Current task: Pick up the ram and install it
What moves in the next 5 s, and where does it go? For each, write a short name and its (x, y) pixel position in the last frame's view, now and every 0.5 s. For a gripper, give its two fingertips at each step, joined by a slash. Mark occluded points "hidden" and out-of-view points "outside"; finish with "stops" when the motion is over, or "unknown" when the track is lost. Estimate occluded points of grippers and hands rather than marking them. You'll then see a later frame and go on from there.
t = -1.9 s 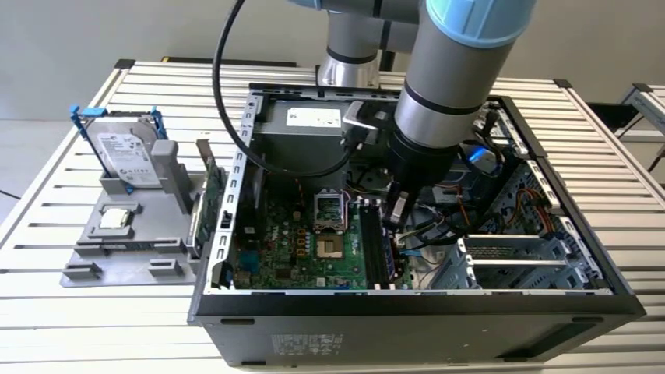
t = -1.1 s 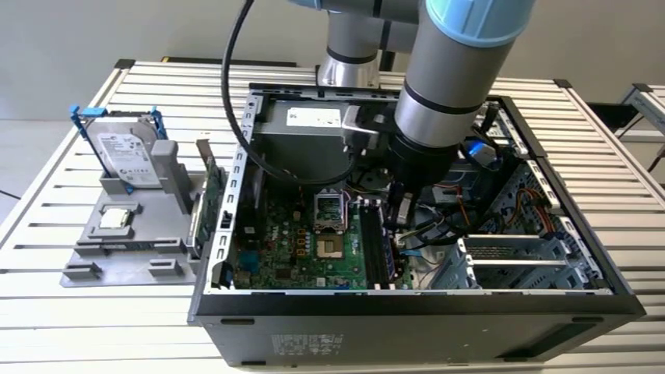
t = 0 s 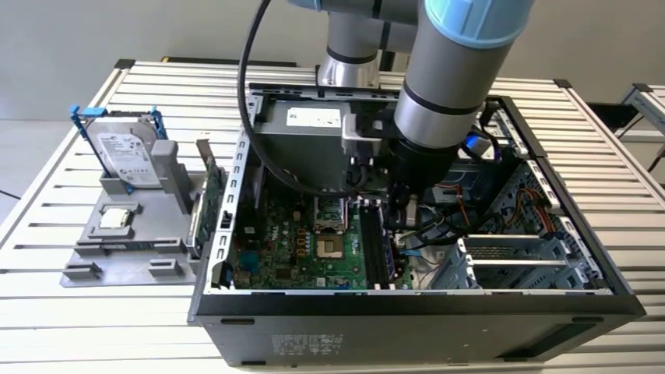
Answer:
gripper: (391, 227)/(391, 227) (391, 227)/(391, 227) (391, 227)/(391, 227) (390, 229)/(390, 229) (388, 232)/(388, 232) (387, 235)/(387, 235) (387, 237)/(387, 237) (388, 231)/(388, 231) (392, 223)/(392, 223) (395, 213)/(395, 213) (396, 209)/(396, 209)

